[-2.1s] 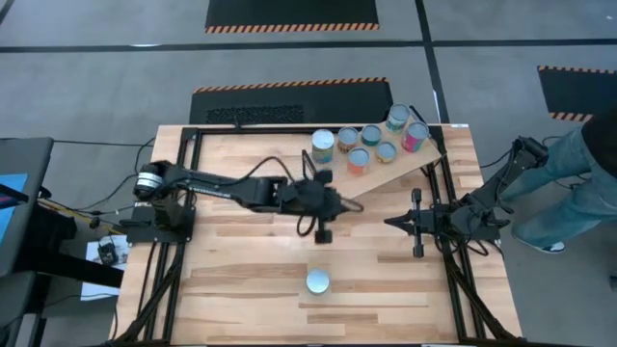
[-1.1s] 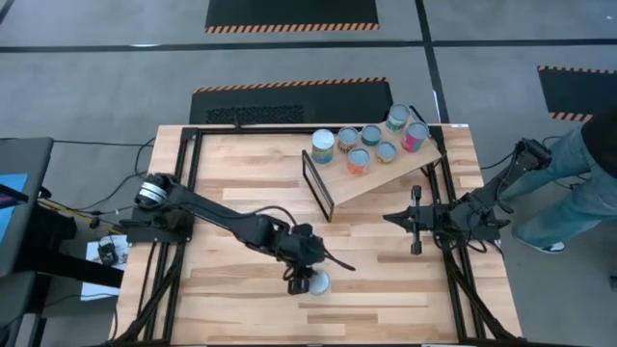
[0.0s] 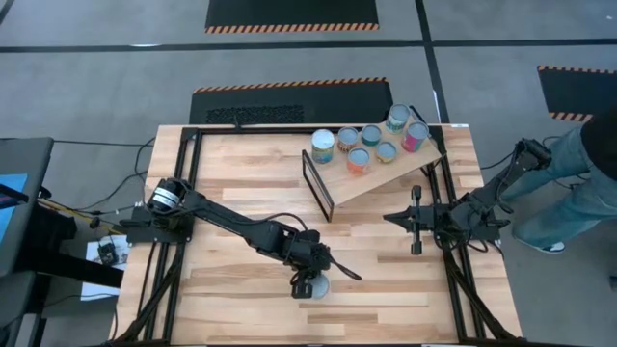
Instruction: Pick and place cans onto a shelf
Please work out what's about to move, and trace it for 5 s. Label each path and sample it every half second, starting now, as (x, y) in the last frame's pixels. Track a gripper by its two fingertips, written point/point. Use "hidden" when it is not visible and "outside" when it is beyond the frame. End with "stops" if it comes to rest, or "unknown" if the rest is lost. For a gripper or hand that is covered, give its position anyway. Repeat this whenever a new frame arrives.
teal can with silver lid: (317, 286) (330, 263) (336, 196) (336, 182) (335, 177) stops
robot's left gripper: (320, 273)/(320, 274) (331, 253)/(331, 253) (327, 182)/(327, 182) (328, 157)/(328, 157) (331, 162)/(331, 162) (327, 158)/(327, 158) (330, 158)/(330, 159) (331, 152)/(332, 153) (337, 172)/(337, 172) (338, 167)/(338, 167) (338, 163)/(338, 163)

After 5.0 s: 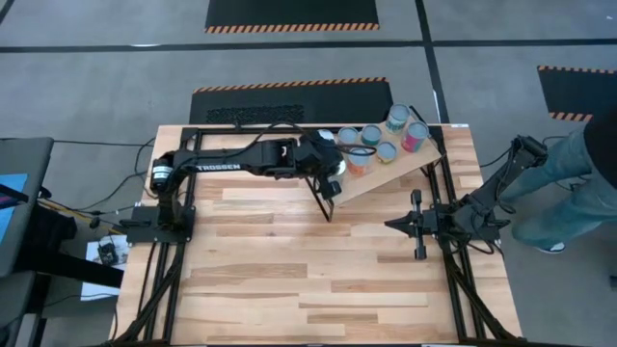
robot's left gripper: (338, 163)/(338, 163) (339, 182)/(339, 182) (305, 198)/(305, 198) (271, 201)/(271, 201) (254, 195)/(254, 195) (242, 192)/(242, 192) (240, 187)/(240, 187) (239, 179)/(239, 179) stops
robot's right gripper: (385, 224)/(385, 224) (385, 224)/(385, 224) (379, 224)/(379, 224) (383, 203)/(383, 203) (389, 191)/(389, 191) (388, 191)/(388, 191) (385, 188)/(385, 187) (381, 192)/(381, 191) stops

